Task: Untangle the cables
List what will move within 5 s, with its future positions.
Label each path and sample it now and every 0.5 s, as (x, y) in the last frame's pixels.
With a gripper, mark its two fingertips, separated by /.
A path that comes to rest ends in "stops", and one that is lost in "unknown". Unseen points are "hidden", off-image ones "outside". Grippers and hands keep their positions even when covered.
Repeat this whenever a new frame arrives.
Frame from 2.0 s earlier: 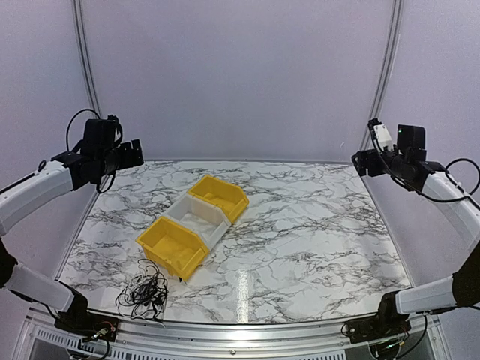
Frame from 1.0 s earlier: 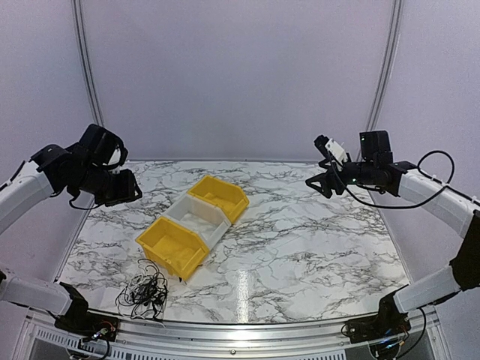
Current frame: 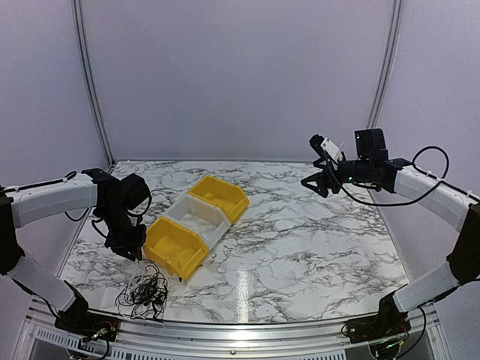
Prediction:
thin black cable: (144, 287) (144, 287) (146, 281) (150, 271) (153, 262) (158, 250) (164, 233) (185, 174) (209, 135) (264, 139) (291, 178)
black cable bundle: (147, 293) (147, 293) (148, 294) (149, 294) (149, 295) (151, 294) (151, 294) (152, 293) (154, 292) (155, 291) (158, 287)
white cable: (139, 289) (139, 289) (141, 288) (143, 288) (145, 287) (148, 285) (150, 284) (153, 277) (156, 273) (170, 267) (174, 256)
white cable: (145, 292) (145, 292) (146, 291) (147, 291) (149, 290) (151, 288) (153, 285) (156, 276) (160, 268) (183, 265) (189, 256)
robot's left gripper: (134, 259)/(140, 259) (141, 262)/(142, 262) (151, 219)/(151, 219) (172, 177)/(172, 177) (182, 171)/(183, 171) (159, 189)/(173, 192) (170, 215)/(181, 220) (167, 240)/(173, 242) (163, 240)/(169, 242) (166, 248)/(171, 250) (165, 238)/(166, 239)
robot's right gripper: (301, 183)/(313, 165) (301, 182)/(313, 164) (274, 178)/(281, 156) (217, 174)/(221, 162) (185, 182)/(187, 176) (195, 159)/(196, 159) (199, 131)/(199, 131) (240, 29)/(240, 29) outside outside (397, 43)/(397, 43)

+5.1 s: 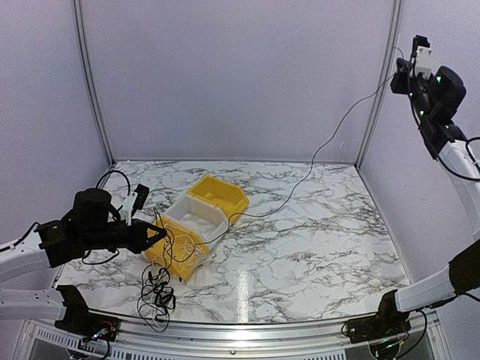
thin black cable: (293, 187) (274, 216) (288, 251) (256, 253) (248, 259) (245, 259) (241, 247) (258, 142) (248, 134) (228, 139) (218, 150)
black cable bundle: (158, 286) (167, 266) (175, 286) (168, 295) stops
white cable: (174, 254) (174, 227) (178, 271) (176, 291) (171, 293) (171, 294) (171, 296) (170, 298) (168, 296) stops
white cable: (189, 254) (188, 225) (188, 271) (188, 293) (189, 297) (190, 298) stops
robot's left gripper: (164, 233)/(165, 233) (166, 197)/(167, 198) (171, 257)/(171, 257) (164, 283)/(165, 283) (158, 264)/(170, 271) (174, 264)/(188, 272) (181, 279)/(194, 289) (175, 291)/(186, 298) (175, 261)/(189, 269) (158, 241)/(171, 244) (152, 240)/(165, 241)
robot's right gripper: (397, 60)/(397, 60) (385, 147)/(385, 147) (385, 160)/(385, 160) (319, 196)/(325, 187) (264, 239)/(261, 218) (247, 273)/(244, 256) (245, 238)/(245, 238) (267, 91)/(267, 91) (248, 90)/(248, 90) (230, 105)/(230, 105) (217, 107)/(217, 107)

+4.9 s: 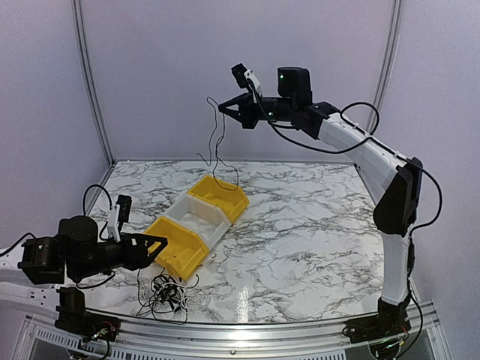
thin black cable: (218, 149) (212, 156) (206, 154) (199, 154) (203, 161) (211, 175) (219, 184) (222, 195) (222, 200) stops
robot's left gripper: (153, 240)/(166, 242) (148, 240)/(161, 240) (146, 243)/(158, 242) (145, 243)/(158, 242) (145, 246)/(158, 245) (146, 247)/(159, 246) stops
robot's right gripper: (219, 110)/(219, 110) (208, 117)/(208, 117) (204, 121)/(204, 121) (198, 117)/(198, 117) (200, 121)/(200, 121) (218, 134)/(218, 134) (225, 147)/(225, 147) (221, 179)/(221, 179) (223, 198)/(223, 198) (225, 183)/(229, 177) (225, 209)/(227, 199)

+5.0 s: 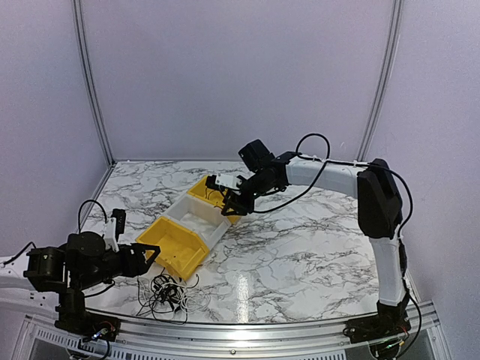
thin black cable: (221, 199) (218, 199) (214, 197) stops
white cable: (167, 292) (167, 292) (167, 292) (167, 292) (167, 292) (167, 292) (167, 292) (167, 292) (167, 292) (167, 292) (162, 267)
robot's left gripper: (144, 250)/(159, 250) (144, 251)/(159, 250) (144, 251)/(159, 250) (144, 250)/(159, 250) (145, 252)/(161, 252) (139, 251)/(156, 250) (142, 270)/(159, 269) (130, 268)/(146, 265) (130, 272)/(147, 271) (129, 267)/(145, 265) (154, 263)/(168, 267)
robot's right gripper: (223, 214)/(225, 203) (223, 215)/(225, 208) (222, 207)/(222, 207) (213, 180)/(213, 180) (215, 202)/(216, 199) (227, 172)/(231, 161) (209, 256)/(207, 250) (185, 287)/(181, 279) (177, 289)/(175, 280) (175, 280)/(175, 280) (166, 249)/(166, 249)

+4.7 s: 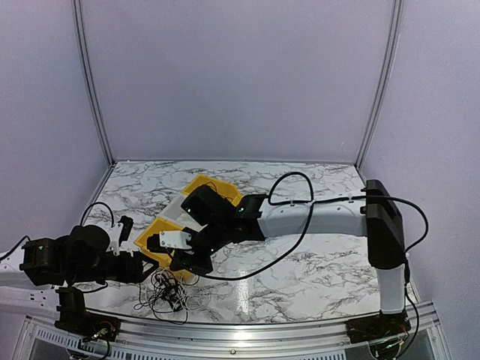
white cable: (166, 287) (159, 248) (150, 197) (146, 149) (165, 187) (165, 211) (163, 209) (161, 197) (163, 210) (166, 236) (169, 243)
robot's left gripper: (141, 264)/(157, 265) (162, 271)/(173, 275) (164, 280)/(172, 283) (161, 272)/(172, 276) (121, 216)/(139, 210) (103, 173)/(131, 157) (108, 171)/(137, 156) (112, 158)/(142, 144) (104, 153)/(135, 140) (105, 153)/(136, 142) (107, 162)/(138, 153)
robot's right gripper: (172, 269)/(172, 269) (165, 242)/(165, 242) (146, 152)/(146, 152) (162, 84)/(162, 83) (169, 141)/(170, 141) (167, 182)/(167, 182) (167, 166)/(167, 166) (164, 153)/(164, 153) (165, 171)/(165, 171) (171, 219)/(171, 219) (176, 240)/(179, 230)

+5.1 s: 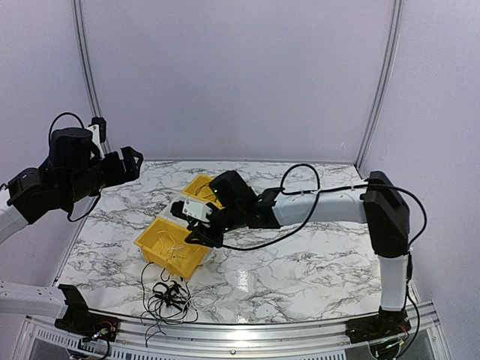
white cable: (192, 302) (192, 302) (192, 302) (197, 292) (199, 279) (199, 276) (199, 275) (200, 269) (201, 248) (193, 150) (204, 137)
robot's left gripper: (111, 165)/(141, 157) (134, 200)/(161, 198) (131, 204)/(157, 199) (138, 214)/(162, 212) (169, 238)/(185, 245) (186, 236)/(199, 246) (192, 236)/(201, 249) (200, 231)/(210, 243) (202, 249)/(210, 260) (199, 286)/(205, 295) (197, 268)/(206, 277)
robot's right gripper: (187, 240)/(189, 229) (214, 264)/(214, 246) (214, 295)/(215, 283) (214, 279)/(214, 279) (210, 255)/(210, 255) (210, 256)/(210, 256) (211, 254)/(211, 254) (212, 251)/(212, 251) (206, 217)/(206, 217) (203, 125)/(203, 125) (225, 109)/(225, 109)

